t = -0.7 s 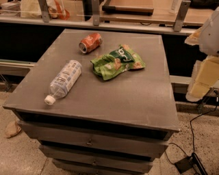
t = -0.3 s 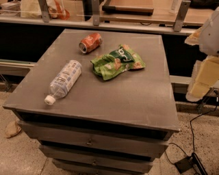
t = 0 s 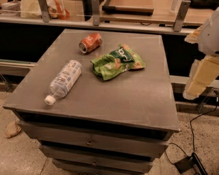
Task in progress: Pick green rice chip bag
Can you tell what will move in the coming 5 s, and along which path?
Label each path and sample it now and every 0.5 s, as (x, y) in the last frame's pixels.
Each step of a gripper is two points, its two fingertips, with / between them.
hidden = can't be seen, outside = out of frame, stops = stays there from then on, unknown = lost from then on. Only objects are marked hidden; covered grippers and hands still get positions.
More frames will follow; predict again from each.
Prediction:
robot gripper: (188, 97)/(185, 40) (174, 90)/(180, 33) (164, 79)/(175, 27) (152, 71)/(169, 26) (143, 69)/(162, 28) (135, 68)/(154, 32) (127, 69)/(145, 35) (122, 73)/(139, 40) (117, 77)/(133, 44) (117, 73)/(130, 48) (119, 67)/(125, 54)

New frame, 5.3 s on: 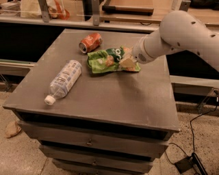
green rice chip bag: (113, 60) (114, 59) (114, 58) (115, 56) (115, 55) (113, 53) (110, 51) (109, 47) (108, 40) (109, 40) (111, 44)
robot gripper: (120, 64)/(123, 57) (121, 60)/(123, 55) (122, 56)/(124, 52) (122, 53)/(124, 49) (123, 50)/(124, 46) (121, 46)/(122, 43) (119, 44)/(120, 40) (117, 39)/(119, 35) (117, 31)/(118, 28) (117, 31)/(118, 28) (118, 33)/(119, 30)

